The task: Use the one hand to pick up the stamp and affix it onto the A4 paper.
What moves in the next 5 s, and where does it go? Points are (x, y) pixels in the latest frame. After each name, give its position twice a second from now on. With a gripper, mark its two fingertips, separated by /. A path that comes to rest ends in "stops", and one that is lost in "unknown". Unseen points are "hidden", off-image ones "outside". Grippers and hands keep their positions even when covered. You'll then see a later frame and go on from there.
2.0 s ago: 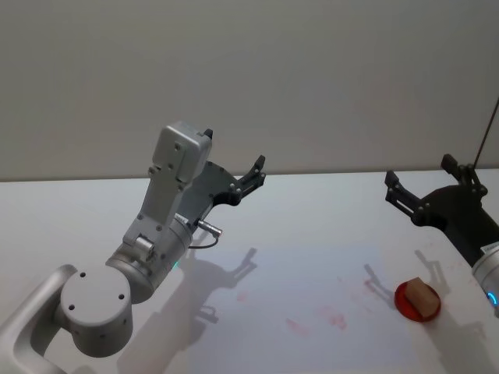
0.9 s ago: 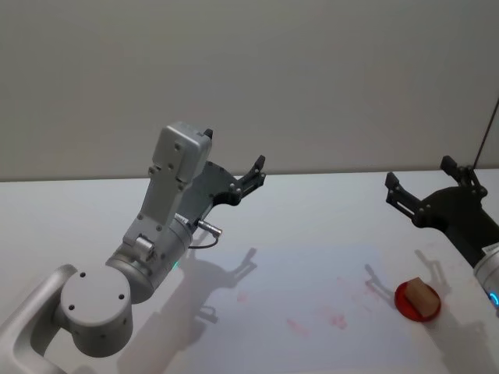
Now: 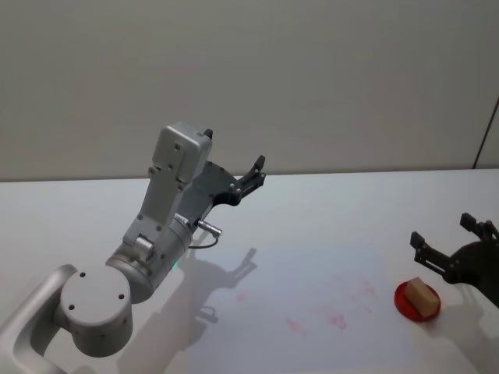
robot's right gripper: (415, 238)/(462, 220) (418, 264)/(463, 243) (411, 284)/(454, 260) (408, 294)/(451, 270) (406, 300)/(449, 277) (404, 301)/(447, 278) (401, 303)/(443, 280) (400, 302)/(430, 286) (409, 301)/(420, 295) (409, 300)/(418, 295) (409, 296)/(419, 291)

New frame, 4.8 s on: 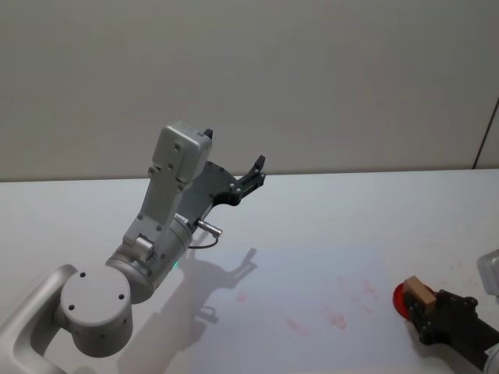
wooden stamp: (419, 296) (423, 293) (423, 294) (422, 296) (421, 297) (419, 284) (415, 261) (390, 249) (358, 249) (334, 266) (329, 277)
robot's right gripper: (409, 298)/(418, 293) (412, 294)/(422, 289) (415, 295)/(425, 290) (412, 297)/(422, 292) (411, 300)/(421, 295) (411, 296)/(421, 291) (407, 268)/(417, 263) (383, 242)/(394, 238) (349, 251)/(359, 245) (324, 268)/(333, 262) (319, 281)/(327, 274)

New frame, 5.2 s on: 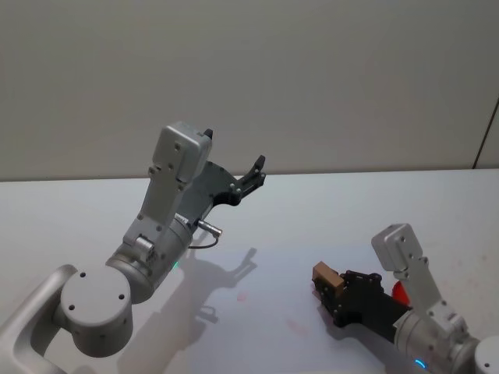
wooden stamp: (327, 281) (325, 283) (324, 285) (325, 286) (326, 288) (327, 270) (329, 227) (349, 211) (383, 230) (413, 254) (431, 272)
robot's right gripper: (319, 283)/(328, 277) (317, 285)/(326, 278) (316, 287)/(325, 280) (317, 289)/(325, 282) (318, 292)/(326, 285) (318, 273)/(327, 267) (317, 226)/(326, 220) (336, 211)/(346, 206) (374, 233)/(383, 227) (403, 258)/(412, 252) (420, 275)/(430, 269)

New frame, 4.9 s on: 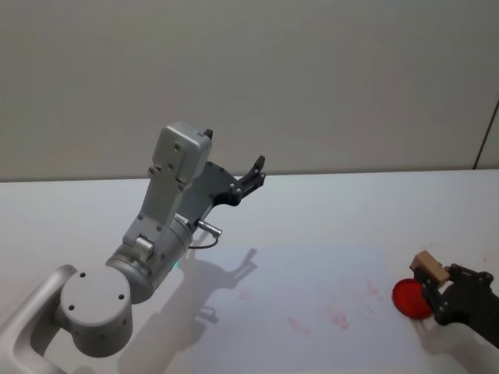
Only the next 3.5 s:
wooden stamp: (430, 270) (434, 279) (430, 285) (426, 287) (421, 288) (416, 288) stops
robot's right gripper: (418, 272)/(428, 266) (424, 282)/(434, 276) (419, 287)/(429, 281) (415, 290)/(424, 284) (411, 289)/(420, 283) (405, 289)/(415, 283) (394, 291)/(421, 275) (386, 281)/(428, 256)

